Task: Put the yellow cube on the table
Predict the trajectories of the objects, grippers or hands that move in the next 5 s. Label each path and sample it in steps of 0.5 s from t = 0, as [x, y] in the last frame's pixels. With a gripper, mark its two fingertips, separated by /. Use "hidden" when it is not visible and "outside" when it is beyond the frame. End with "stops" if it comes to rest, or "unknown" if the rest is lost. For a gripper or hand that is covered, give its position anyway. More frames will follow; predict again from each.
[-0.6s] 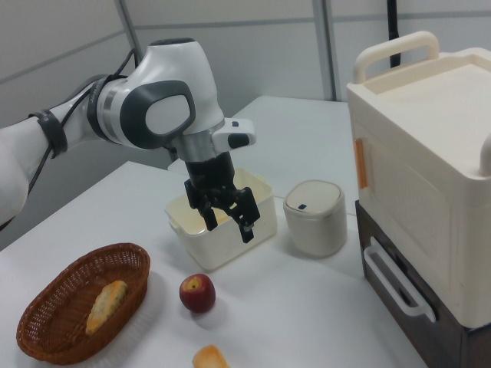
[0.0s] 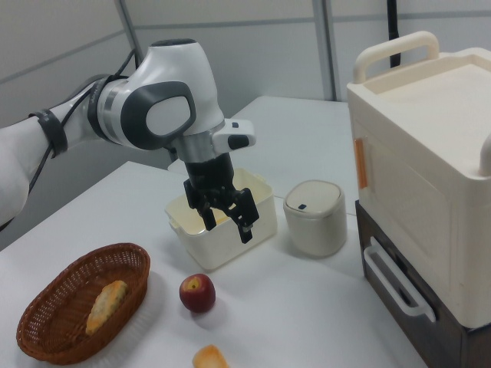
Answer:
gripper: [247, 241]/[214, 229] [244, 242]/[211, 231] [243, 245]/[208, 236] [238, 251]/[200, 244] [238, 257]/[200, 249] [265, 295]/[217, 286] outside outside outside outside outside

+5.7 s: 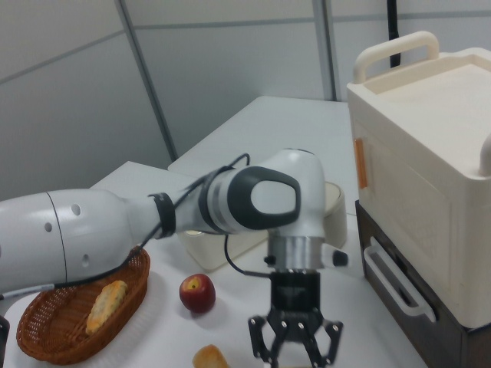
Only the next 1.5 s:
gripper: outside [277, 339]/[247, 334] [257, 301]/[218, 293] [247, 259]/[209, 253]

